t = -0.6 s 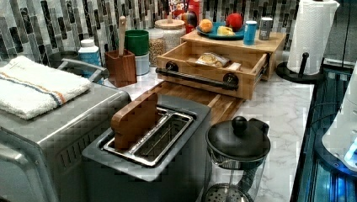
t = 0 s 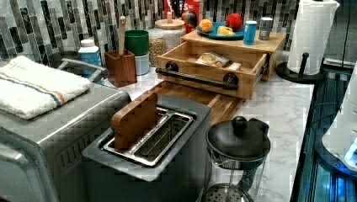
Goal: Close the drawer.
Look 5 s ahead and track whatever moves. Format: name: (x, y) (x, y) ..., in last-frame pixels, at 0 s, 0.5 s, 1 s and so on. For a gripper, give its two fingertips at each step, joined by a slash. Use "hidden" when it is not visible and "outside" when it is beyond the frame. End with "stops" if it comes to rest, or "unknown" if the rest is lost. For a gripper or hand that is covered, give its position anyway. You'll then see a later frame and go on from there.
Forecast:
wooden drawer with black handle: (214, 68) (214, 68) (214, 68) (214, 68) (214, 68) (214, 68) (214, 68) (218, 64) (222, 60) (227, 56) (230, 53)
black robot gripper: (175, 16)/(181, 16) (167, 24)/(175, 23) (159, 32)/(169, 31) (155, 44)/(163, 43) (169, 71)/(173, 71) (183, 93)/(185, 92) (191, 90)/(193, 90) (194, 83)/(196, 82) (197, 78)/(198, 77) (201, 71)/(203, 71) (207, 65)/(209, 64)

